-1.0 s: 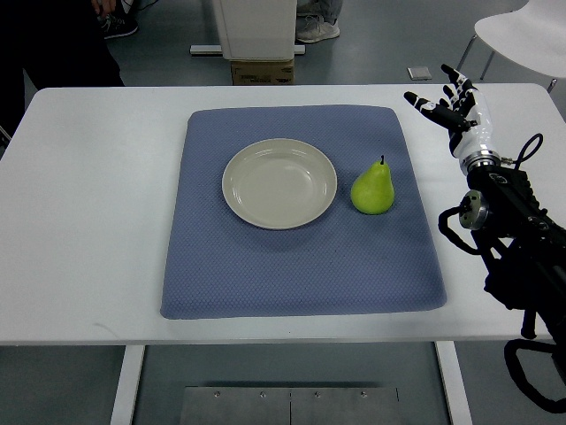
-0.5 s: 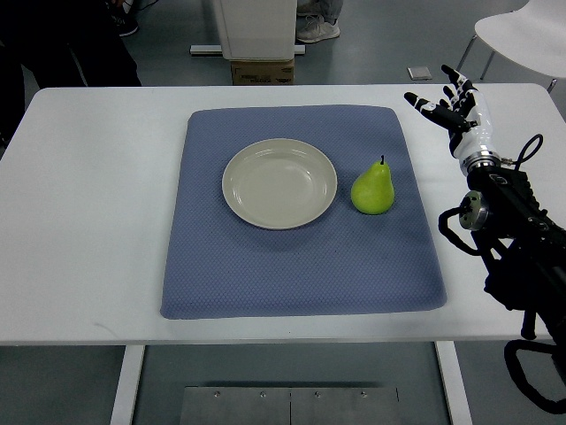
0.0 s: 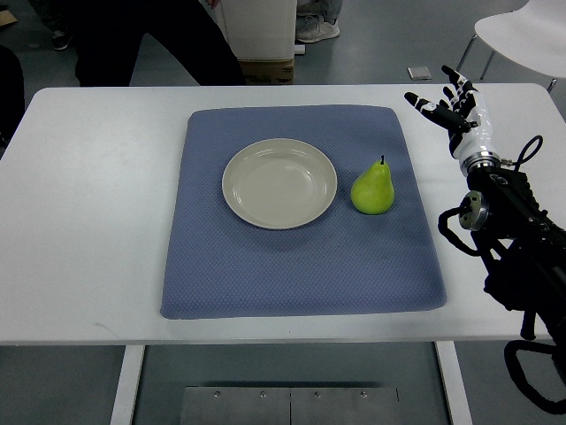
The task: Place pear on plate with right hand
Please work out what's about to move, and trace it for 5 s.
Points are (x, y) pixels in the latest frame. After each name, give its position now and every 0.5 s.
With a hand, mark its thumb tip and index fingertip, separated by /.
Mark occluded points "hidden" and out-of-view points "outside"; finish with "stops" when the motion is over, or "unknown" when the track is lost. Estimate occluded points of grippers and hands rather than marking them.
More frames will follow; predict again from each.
green pear: (372, 189) (372, 189) (372, 189) (372, 189) (372, 189) (372, 189) (372, 190) (369, 192) (365, 194) (367, 191) (369, 178)
right robot hand: (406, 95)/(443, 67) (395, 91)/(430, 62) (377, 87)/(404, 55) (400, 91)/(422, 53) (386, 120)/(404, 71) (371, 159)/(384, 110) (365, 182)/(376, 129) (356, 191)/(366, 139) (347, 201)/(356, 148) (347, 207)/(356, 156) (346, 198)/(356, 153)

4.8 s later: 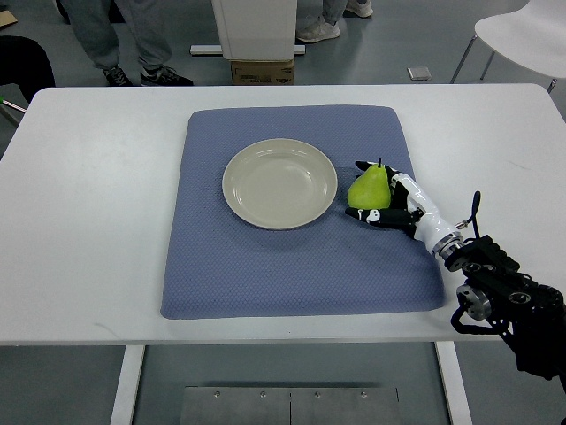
green pear: (369, 189) (368, 161) (348, 113) (309, 100) (296, 119) (292, 142) (291, 164) (295, 168) (298, 174) (299, 189) (296, 189)
right robot hand: (347, 211)/(356, 164) (346, 177)/(355, 136) (326, 128)/(336, 84) (287, 118)/(292, 72) (275, 138)/(278, 92) (271, 161)/(272, 117) (270, 184)/(269, 140) (274, 187)/(275, 145) (277, 191)/(279, 147) (277, 197)/(279, 145) (290, 186)/(293, 135)

